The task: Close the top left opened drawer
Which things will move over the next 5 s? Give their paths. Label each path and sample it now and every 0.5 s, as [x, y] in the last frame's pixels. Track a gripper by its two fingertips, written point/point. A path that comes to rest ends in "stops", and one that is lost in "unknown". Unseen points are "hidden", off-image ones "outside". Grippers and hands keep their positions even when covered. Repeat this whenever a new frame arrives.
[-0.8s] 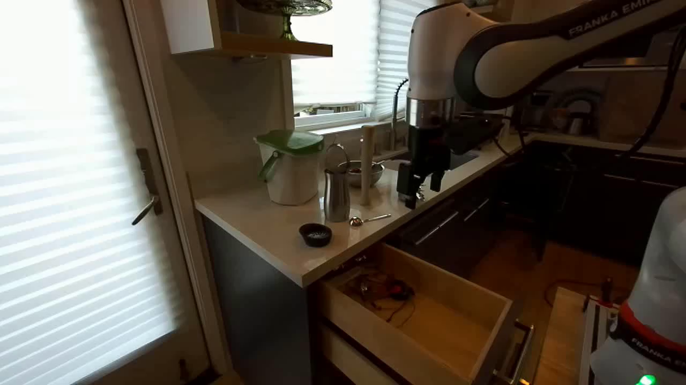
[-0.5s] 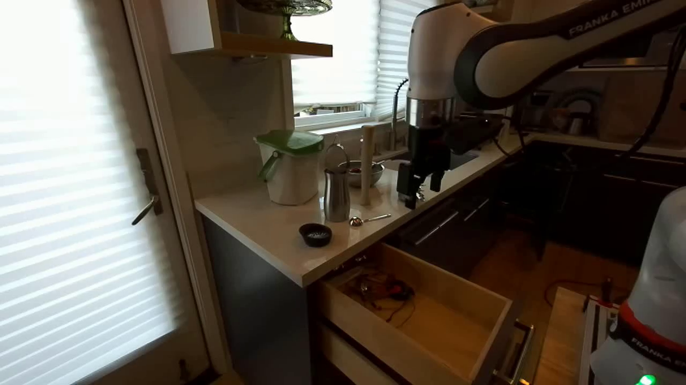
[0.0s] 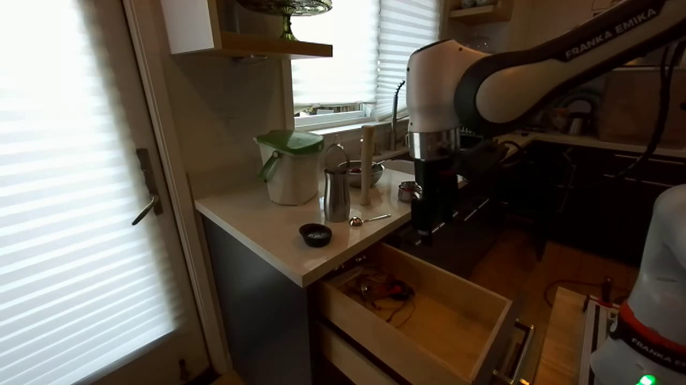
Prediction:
wooden drawer with dark front: [416, 314] [416, 314] [416, 314] [416, 314] [416, 314] [413, 313] [400, 308] [377, 300] [357, 290] [345, 284] [339, 280]
gripper: [446, 222]/[427, 241] [486, 255]/[481, 281] [515, 273]/[518, 303] [536, 288]/[542, 322] [540, 306]/[548, 342] [525, 323]/[532, 361] [508, 323]/[509, 361] [489, 301]/[477, 334] [462, 276]/[440, 299] [451, 278]/[432, 301] [420, 286]/[398, 301]

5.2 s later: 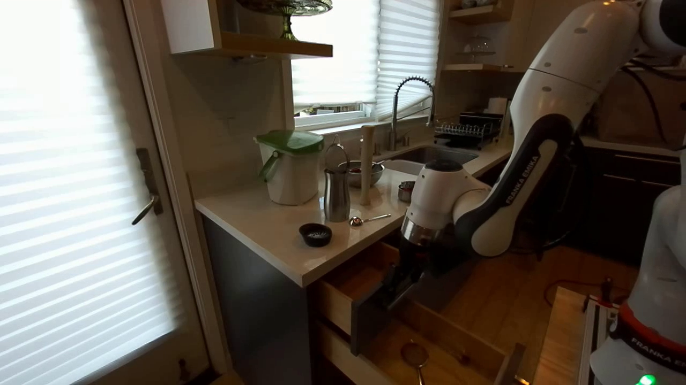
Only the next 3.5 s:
wooden drawer with dark front: [337, 279] [327, 274] [322, 271] [322, 271] [321, 270] [316, 266] stops
gripper: [412, 282]/[390, 295] [402, 266]/[382, 280] [411, 273]/[395, 294] [409, 280]/[391, 299] [405, 280]/[386, 297] [387, 274]/[367, 290] [384, 269]/[364, 283] [399, 297]/[382, 318]

